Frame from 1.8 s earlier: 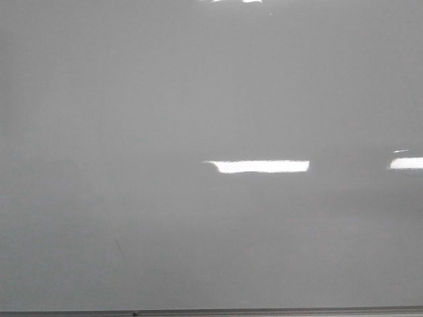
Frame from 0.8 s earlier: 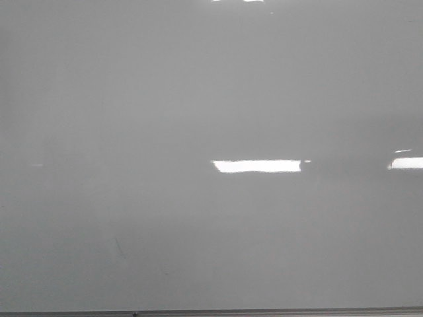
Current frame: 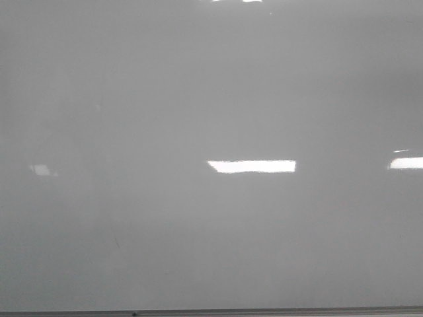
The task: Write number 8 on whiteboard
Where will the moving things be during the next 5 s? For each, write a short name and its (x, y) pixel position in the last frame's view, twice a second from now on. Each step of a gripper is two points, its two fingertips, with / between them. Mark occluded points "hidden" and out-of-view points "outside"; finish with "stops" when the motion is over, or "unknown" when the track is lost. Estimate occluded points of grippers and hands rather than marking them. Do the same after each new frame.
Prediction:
black whiteboard marker with red attachment: hidden hidden hidden hidden hidden hidden hidden hidden (140, 62) (175, 69) (187, 71)
robot's left gripper: outside outside outside outside outside/(8, 79) outside/(12, 92) outside outside (97, 66)/(98, 70) (180, 101)/(179, 108) (181, 100)/(180, 108)
robot's right gripper: outside outside outside outside outside outside outside outside outside (419, 57)/(401, 43) (216, 63)/(232, 47)

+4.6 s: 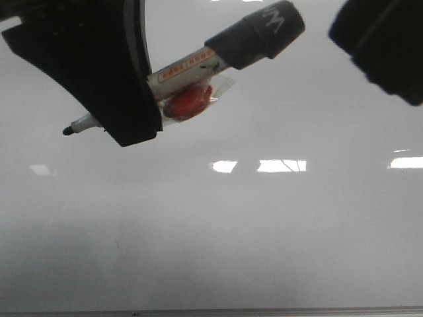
black whiteboard marker with red attachment: (186, 71) (187, 71) (232, 49) (305, 11) (370, 0) (327, 7) (298, 28) (295, 74) (285, 83) (276, 30) (306, 50)
robot's left gripper: (180, 101)/(179, 108) (181, 100)/(180, 108) (185, 97)/(183, 108) outside outside outside outside outside outside outside outside
robot's right gripper: (360, 59)/(347, 43) (215, 69)/(229, 56) (211, 63)/(218, 58) (291, 15)/(298, 13) outside (345, 1)/(361, 1) (304, 17)/(318, 16) (313, 79)/(327, 76) (294, 84)/(307, 81) (284, 50)/(297, 48) (328, 77)/(335, 67)

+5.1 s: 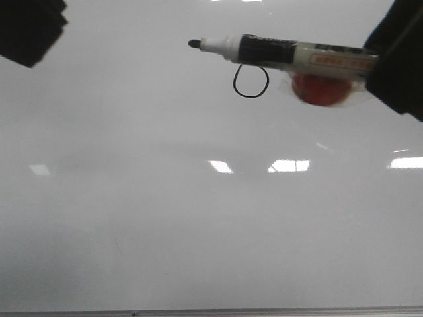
black whiteboard marker with red attachment: (317, 61) (360, 94) (360, 99) (306, 87) hidden hidden hidden hidden hidden hidden hidden
robot's left gripper: outside/(82, 3) (312, 47)/(349, 80) (355, 60)/(373, 74) (352, 66)/(363, 74) outside outside outside outside outside/(4, 93) outside outside
robot's right gripper: (367, 85)/(368, 71) outside outside outside outside outside outside outside outside outside outside

